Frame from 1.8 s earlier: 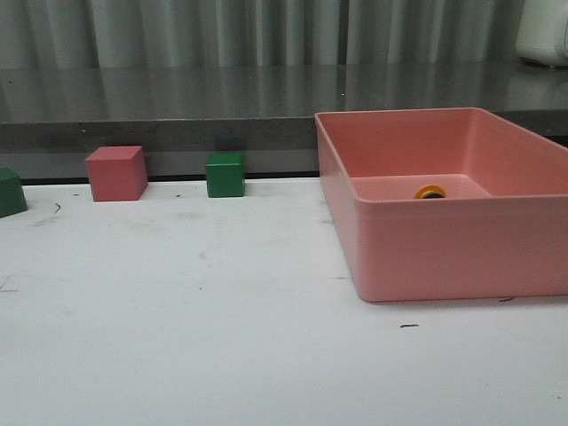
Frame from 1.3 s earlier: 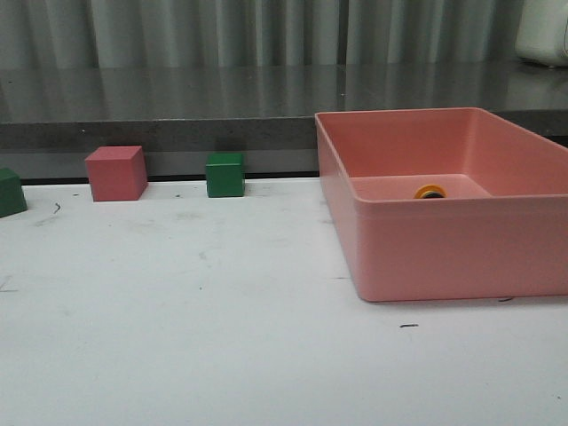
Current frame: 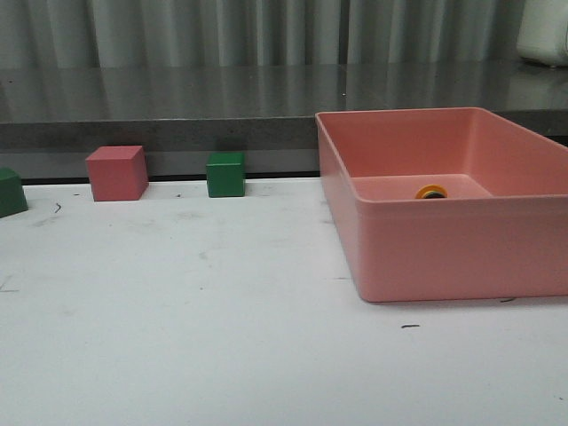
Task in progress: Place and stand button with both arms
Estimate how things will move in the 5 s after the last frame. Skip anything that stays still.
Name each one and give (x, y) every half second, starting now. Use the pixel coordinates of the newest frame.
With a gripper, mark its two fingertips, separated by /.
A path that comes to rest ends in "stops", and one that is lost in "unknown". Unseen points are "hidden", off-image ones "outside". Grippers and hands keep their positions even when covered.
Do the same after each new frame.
yellow-capped push button: (439, 216) (439, 216) (439, 216) (439, 216) (439, 216) (439, 216) (440, 214) (443, 191) (368, 142) (270, 84) (152, 187)
robot's right gripper: outside outside outside (554, 16)/outside (419, 104)/(483, 113) (410, 179)/(468, 184) (407, 228)/(462, 232) (419, 222)/(452, 224) (423, 104)/(459, 108) (257, 96)/(297, 101) (117, 203)/(161, 206)

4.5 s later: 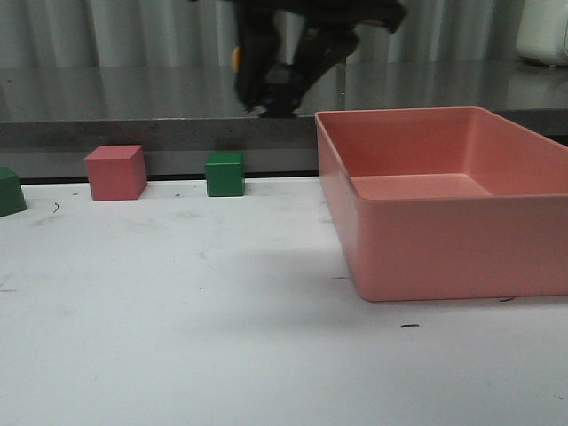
yellow-capped push button: (267, 82) (148, 190) (168, 254) (168, 262) stops
robot's right gripper: (250, 98)/(290, 102) (117, 207)/(161, 209) (144, 272)/(184, 273) (139, 279)/(191, 281) (151, 190)/(161, 191) (236, 123)/(236, 123) (479, 49)/(479, 49) outside outside stops

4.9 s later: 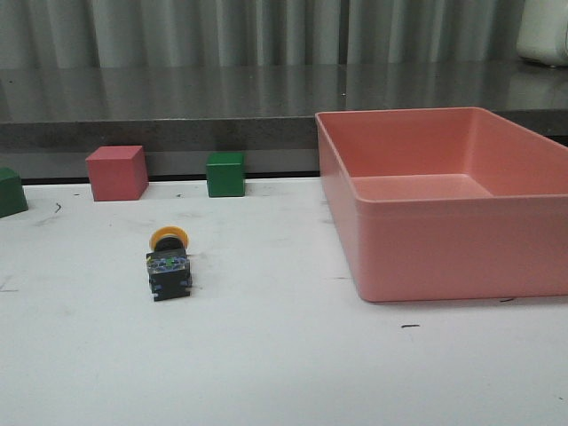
yellow-capped push button: (168, 264) (168, 264) (168, 264) (168, 264) (166, 264) (159, 253) (143, 200) (134, 145) (138, 161) (149, 205) (153, 231)
robot's left gripper: outside outside/(16, 58) (93, 173)/(165, 166) (130, 241)/(201, 230) (152, 275)/(209, 267) (166, 267)/(195, 263) (148, 199)/(176, 197) (145, 149)/(170, 148) (159, 164)/(183, 170) (169, 202)/(192, 209) (170, 230)/(193, 237)

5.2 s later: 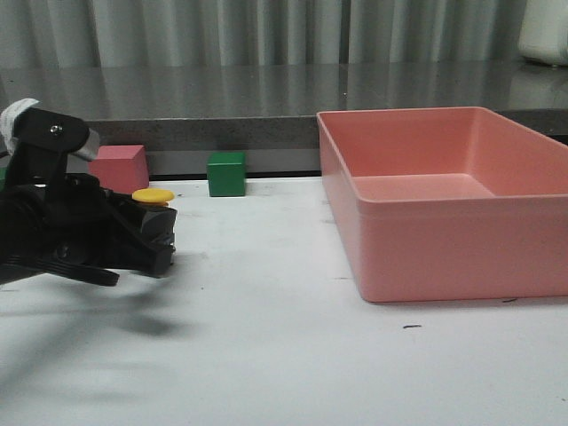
robot's left gripper: (169, 233)/(191, 241) (167, 233)/(192, 241) (153, 244)/(196, 258) (130, 144)/(180, 157) (23, 68)/(83, 79) outside outside outside outside stops

